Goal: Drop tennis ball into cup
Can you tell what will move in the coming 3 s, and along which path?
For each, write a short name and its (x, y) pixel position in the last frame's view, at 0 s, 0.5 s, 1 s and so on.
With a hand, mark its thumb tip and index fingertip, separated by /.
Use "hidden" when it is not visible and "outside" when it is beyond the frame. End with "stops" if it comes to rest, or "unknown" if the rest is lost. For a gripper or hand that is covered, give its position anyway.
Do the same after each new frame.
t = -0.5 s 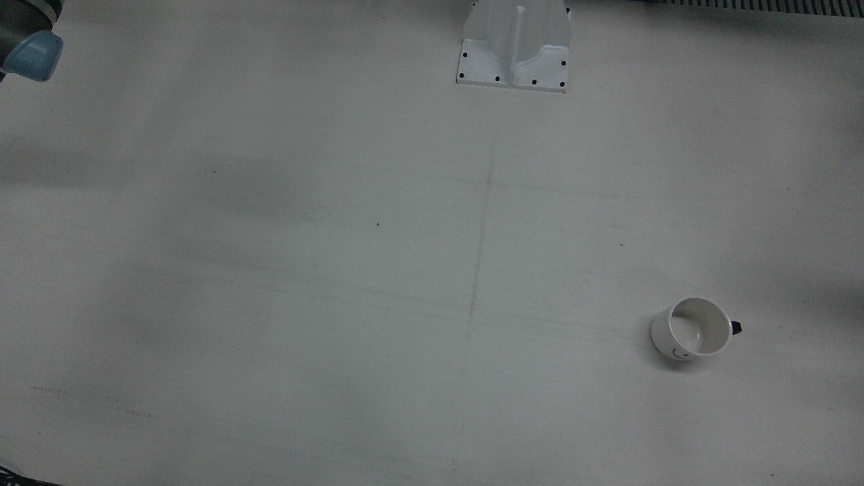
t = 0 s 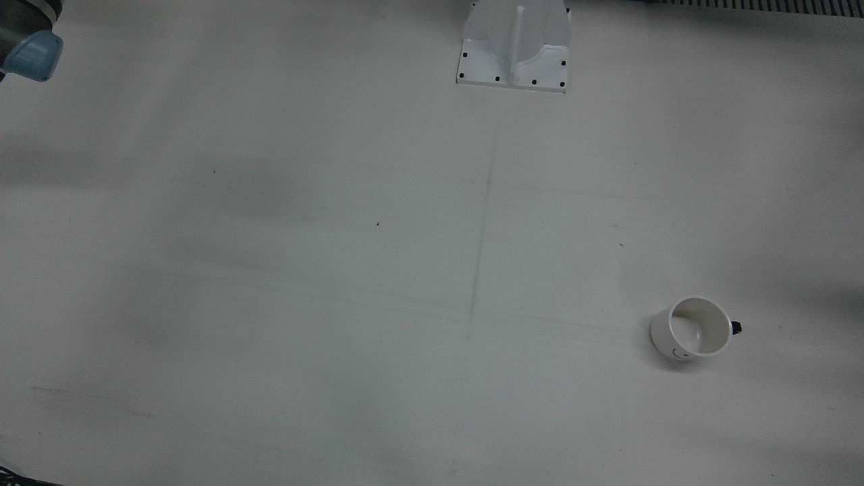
yellow-green tennis ball: hidden hidden (761, 308) (743, 314) (712, 325) (698, 331) (691, 335)
white and black robot hand: outside outside (725, 263)/(678, 352) (724, 262)/(687, 370) (723, 259)/(702, 401) (760, 276)/(770, 436) (817, 302)/(863, 474)

